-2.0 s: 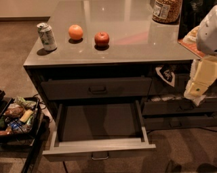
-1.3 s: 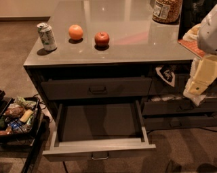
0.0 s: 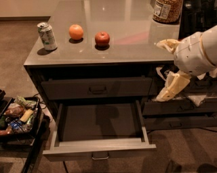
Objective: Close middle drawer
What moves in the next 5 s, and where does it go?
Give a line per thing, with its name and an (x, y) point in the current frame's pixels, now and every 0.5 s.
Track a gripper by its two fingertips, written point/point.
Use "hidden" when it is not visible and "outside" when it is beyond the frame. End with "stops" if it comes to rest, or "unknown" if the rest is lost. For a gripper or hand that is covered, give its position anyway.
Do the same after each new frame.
robot gripper: (157, 44)/(157, 99) (153, 57)/(150, 113) (158, 66)/(147, 123) (160, 72)/(145, 124) (153, 84)/(145, 110) (150, 96)/(148, 102) (153, 105)/(153, 107) (154, 122)/(154, 124) (150, 126)/(150, 129) (145, 131)/(145, 133) (142, 135)/(142, 137)

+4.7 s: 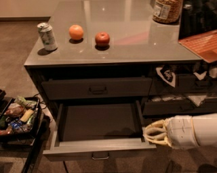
robot gripper: (144, 132)/(144, 134) (141, 136)/(141, 139) (137, 140)/(137, 143) (133, 146)/(133, 148) (129, 154)/(129, 157) (124, 163)/(124, 166) (120, 166)/(120, 168) (117, 165)/(117, 168) (116, 165)/(116, 167) (114, 165)/(113, 167) (112, 163)/(112, 165)

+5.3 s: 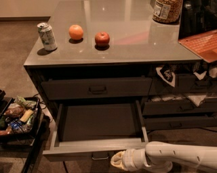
dark gray drawer with metal handle: (99, 130) (99, 129) (99, 128) (99, 127) (99, 126) (99, 124) (99, 122) (99, 121) stops
robot gripper: (111, 161)/(111, 163) (111, 157)/(110, 159) (110, 155)/(110, 157) (110, 154)/(110, 157) (110, 153)/(110, 155) (112, 149)/(112, 151) (114, 145)/(114, 147) (115, 141)/(115, 144) (115, 141)/(115, 143) (116, 141)/(116, 144) (118, 142)/(118, 145)

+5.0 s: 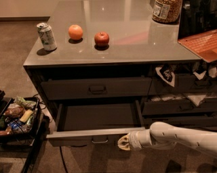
dark gray drawer with metal handle: (99, 120) (99, 119) (99, 118) (99, 116) (99, 115) (99, 113) (99, 111) (99, 110) (99, 108) (99, 107) (99, 105)
robot gripper: (118, 142)/(118, 145) (119, 140)/(119, 142) (120, 138)/(120, 140) (122, 135)/(122, 137) (123, 133)/(123, 135) (124, 129)/(124, 131) (124, 126)/(124, 128) (123, 124)/(123, 126) (123, 123)/(123, 125) (122, 120)/(121, 122) (120, 117)/(120, 118)

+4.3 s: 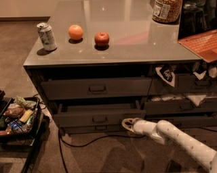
dark gray drawer with metal handle: (99, 107) (99, 106) (99, 104) stops
robot gripper: (122, 122)/(122, 124) (121, 118)/(120, 120) (119, 114)/(118, 116) (118, 111)/(117, 113) (117, 112)/(116, 114) (118, 113)/(118, 114) (124, 121)/(123, 123) (124, 125)/(124, 127) (127, 132)/(126, 134) (130, 140)/(129, 142) (133, 143)/(132, 145)

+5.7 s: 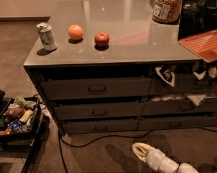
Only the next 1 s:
robot gripper: (134, 145)/(133, 146) (134, 143)/(132, 148) (136, 138)/(130, 153)

